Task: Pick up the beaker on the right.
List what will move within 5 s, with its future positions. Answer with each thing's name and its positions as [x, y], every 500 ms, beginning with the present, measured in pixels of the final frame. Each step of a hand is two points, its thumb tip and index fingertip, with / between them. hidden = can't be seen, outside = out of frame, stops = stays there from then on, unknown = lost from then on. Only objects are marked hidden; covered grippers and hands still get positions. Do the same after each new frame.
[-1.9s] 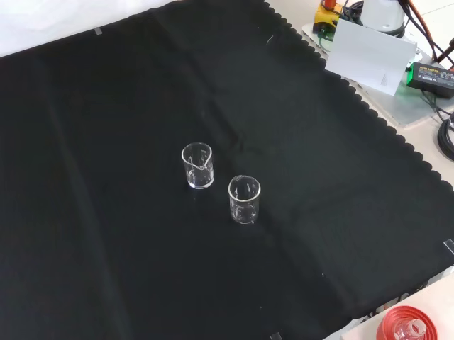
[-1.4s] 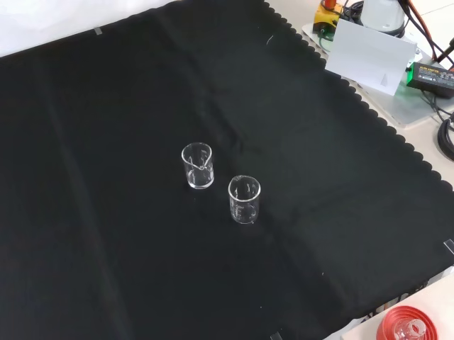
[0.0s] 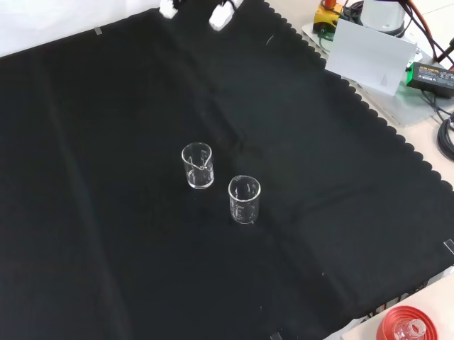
white robot hand: [215, 27]/[168, 16] [208, 51]/[160, 40] [212, 66]/[157, 56] [216, 79]/[157, 72] [217, 93]/[157, 89] [219, 108]/[157, 107] [218, 117]/[155, 119] [217, 123]/[154, 128] [221, 131]/[159, 138] [223, 137]/[162, 147] [226, 142]/[165, 156]

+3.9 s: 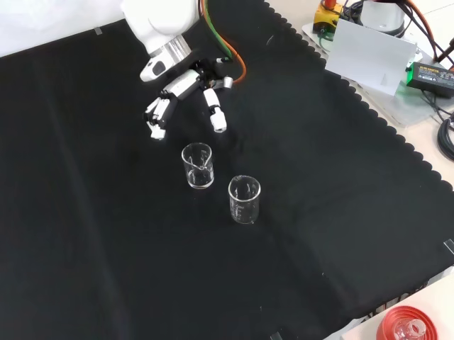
white robot hand: [221, 130]/[158, 137] [223, 135]/[161, 145] [225, 141]/[164, 154] [227, 146]/[167, 161] [227, 149]/[167, 164] [228, 151]/[169, 167] [227, 153]/[169, 167] [226, 155]/[170, 168] [227, 157]/[171, 169] [228, 160]/[173, 173] [228, 162]/[173, 175]

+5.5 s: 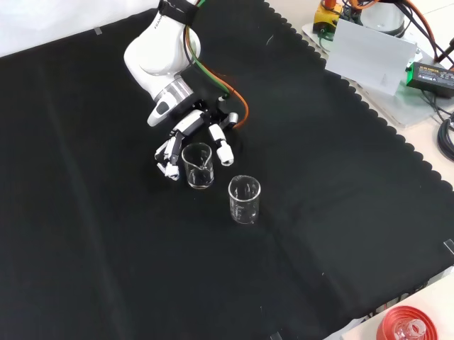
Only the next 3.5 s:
clear glass beaker: [199, 166] [199, 166] [199, 166] [199, 164] [196, 160] [195, 153] [199, 151] [201, 148]
white robot hand: [227, 163]/[174, 176] [226, 166]/[177, 178] [226, 166]/[177, 178] [222, 167]/[182, 177] [217, 164]/[183, 172] [217, 158]/[181, 166] [222, 157]/[186, 164] [224, 154]/[189, 162]

